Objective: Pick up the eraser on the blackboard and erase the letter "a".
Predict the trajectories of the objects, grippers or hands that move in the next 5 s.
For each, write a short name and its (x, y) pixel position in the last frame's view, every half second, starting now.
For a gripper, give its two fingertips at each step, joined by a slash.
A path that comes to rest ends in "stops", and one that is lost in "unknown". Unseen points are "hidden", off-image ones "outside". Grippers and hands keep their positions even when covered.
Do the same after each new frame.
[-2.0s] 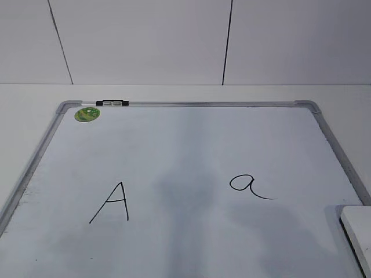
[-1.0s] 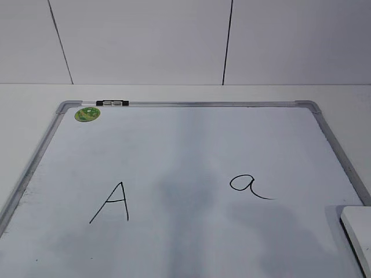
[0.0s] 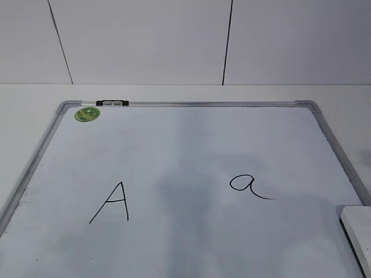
right gripper: outside outside outside outside outside (368, 246)/(370, 246) (367, 247)/(370, 246) (366, 250)/(370, 249) (363, 254)/(370, 253) (360, 255)/(370, 253) (358, 255)/(370, 252)

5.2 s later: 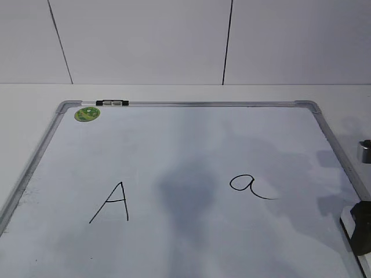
white board eraser: (368, 241) (368, 241) (368, 239) (370, 233) (370, 221) (370, 210) (370, 209) (370, 208) (370, 203) (370, 201) (370, 198)
right gripper: (357, 255)/(370, 252) (357, 255)/(370, 252) (357, 253)/(370, 250) (361, 245)/(370, 242) (367, 239)/(370, 236) outside outside outside (370, 212)/(370, 210) outside outside

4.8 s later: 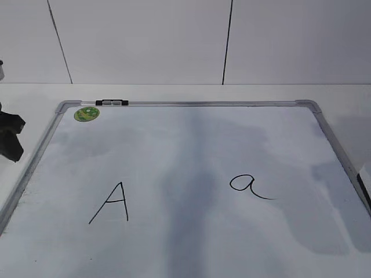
white board eraser: (370, 199) (370, 198) (370, 197) (370, 197) (370, 192) (332, 182) (288, 175) (272, 179) (253, 187) (260, 182) (278, 173)
left gripper: (17, 161)/(0, 162) (28, 169)/(11, 170) (31, 171)/(16, 171) (31, 172)/(23, 172) stops
right gripper: outside outside outside outside (358, 199)/(370, 193) (312, 182)/(346, 175) (268, 175)/(306, 163) (254, 182)/(289, 168) (235, 192)/(269, 173) (242, 187)/(277, 170) (259, 177)/(294, 164)

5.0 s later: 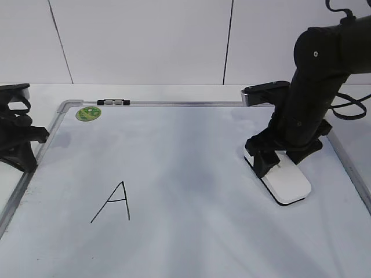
white board eraser: (278, 173) (246, 187) (231, 177) (310, 152) (355, 147) (348, 160) (347, 158) (344, 160) (339, 164) stops
left gripper: (32, 172)/(26, 172) (32, 172)/(25, 172) (32, 172)/(25, 172) (32, 172)/(25, 172) (32, 172)/(25, 172) (32, 172)/(25, 172) (32, 172)/(25, 172) (32, 172)/(25, 172) (32, 172)/(25, 172) (32, 172)/(25, 172) (36, 149)/(19, 149)
right gripper: (259, 177)/(294, 164) (228, 192)/(262, 172) (212, 184)/(247, 164) (290, 152)/(328, 142) (334, 148)/(370, 141) (328, 159)/(370, 155) (327, 156)/(368, 154) (323, 158)/(366, 158) (321, 155)/(362, 157) (324, 146)/(365, 148) (328, 145)/(369, 147)

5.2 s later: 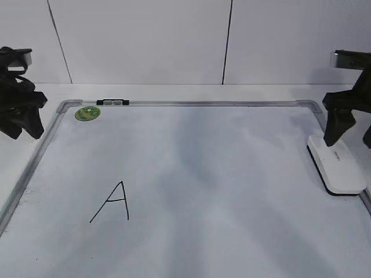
left gripper: (38, 138)/(16, 138) (28, 133)/(5, 133) (23, 122)/(0, 123) outside outside outside outside outside outside outside outside
right gripper: (329, 146)/(369, 148) (337, 139)/(370, 141) (346, 127)/(370, 129) outside outside outside outside outside outside outside outside

